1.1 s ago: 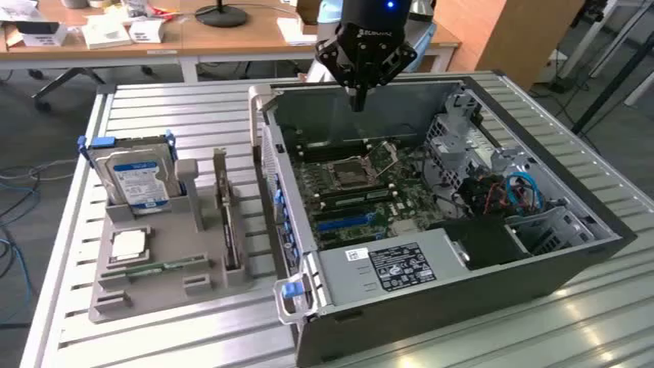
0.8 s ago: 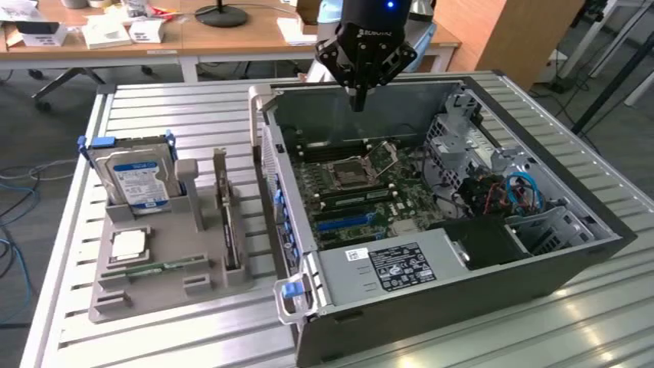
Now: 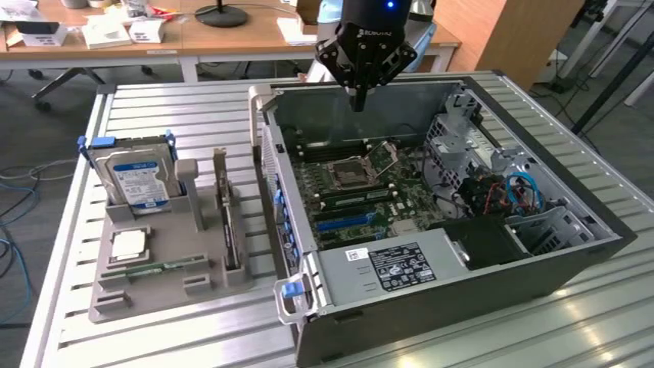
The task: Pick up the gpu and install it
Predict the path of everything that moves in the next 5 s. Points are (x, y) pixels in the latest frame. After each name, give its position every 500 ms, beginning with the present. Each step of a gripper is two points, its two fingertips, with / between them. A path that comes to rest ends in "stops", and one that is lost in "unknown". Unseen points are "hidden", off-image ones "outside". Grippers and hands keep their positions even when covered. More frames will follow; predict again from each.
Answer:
gripper: (355, 111)/(355, 111) (353, 111)/(353, 111) (346, 111)/(346, 111) (338, 112)/(338, 112) (331, 113)/(330, 113) (321, 114)/(321, 114) (312, 114)/(312, 114) (304, 115)/(304, 115) (294, 116)/(294, 116) (285, 117)/(285, 117) (276, 117)/(276, 117)

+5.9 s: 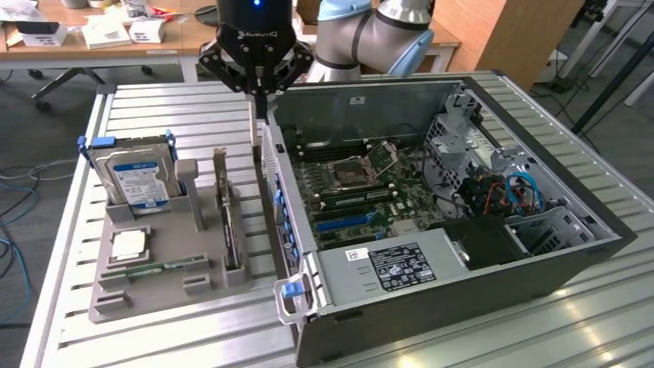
gripper: (261, 118)/(261, 118) (251, 119)/(251, 119) (241, 120)/(241, 120) (230, 120)/(230, 120) (221, 121)/(221, 121) (212, 122)/(212, 122) (208, 122)/(208, 122) (208, 122)/(208, 122) (207, 124)/(207, 124) (207, 127)/(206, 127) (207, 131)/(206, 131)

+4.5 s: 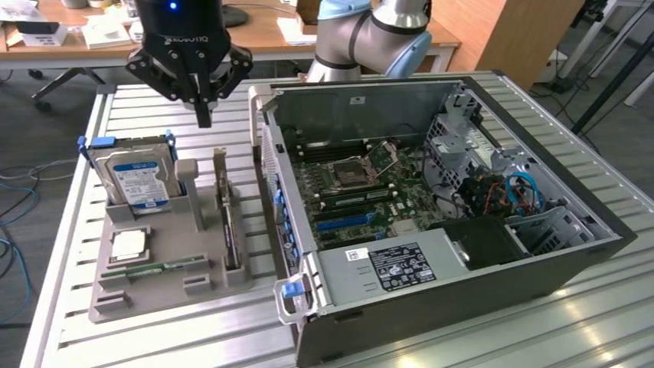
gripper: (207, 127)/(206, 127) (207, 131)/(206, 131) (206, 136)/(206, 136) (206, 138)/(206, 138) (206, 138)/(206, 138) (206, 138)/(206, 138) (207, 138)/(205, 139) (217, 138)/(195, 139) (220, 137)/(192, 139) (220, 141)/(193, 143) (221, 147)/(193, 148)

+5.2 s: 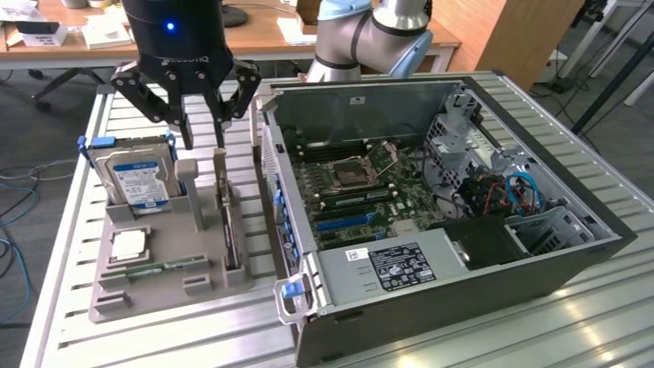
gripper: (221, 147)/(193, 148) (221, 152)/(194, 154) (222, 157)/(195, 159) (223, 162)/(196, 164) (224, 168)/(197, 170) (224, 172)/(198, 174) (225, 177)/(199, 179) (225, 179)/(200, 182) (226, 179)/(200, 182) (228, 179)/(197, 182) (229, 183)/(198, 186)

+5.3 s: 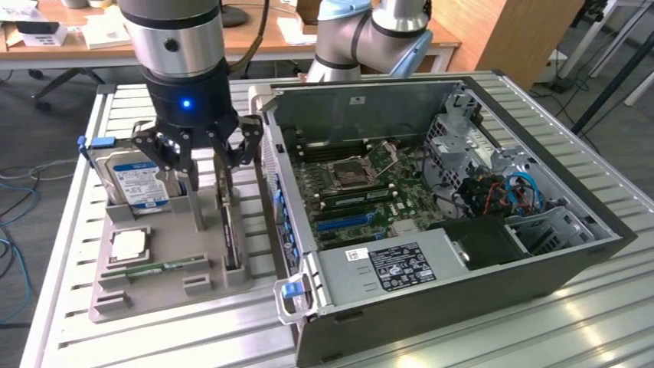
gripper: (229, 186)/(199, 189) (230, 191)/(200, 193) (231, 195)/(201, 198) (231, 198)/(202, 201) (233, 198)/(203, 201) (234, 198)/(205, 201) (235, 202)/(206, 204) (235, 206)/(207, 209) stops

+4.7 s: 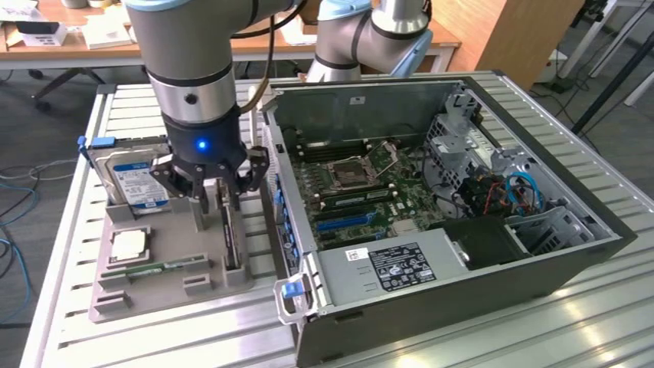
gripper: (237, 208)/(209, 211) (237, 212)/(209, 215) (237, 214)/(209, 217) (238, 217)/(210, 220) (238, 219)/(210, 222) (239, 223)/(211, 226) (239, 225)/(212, 229) stops

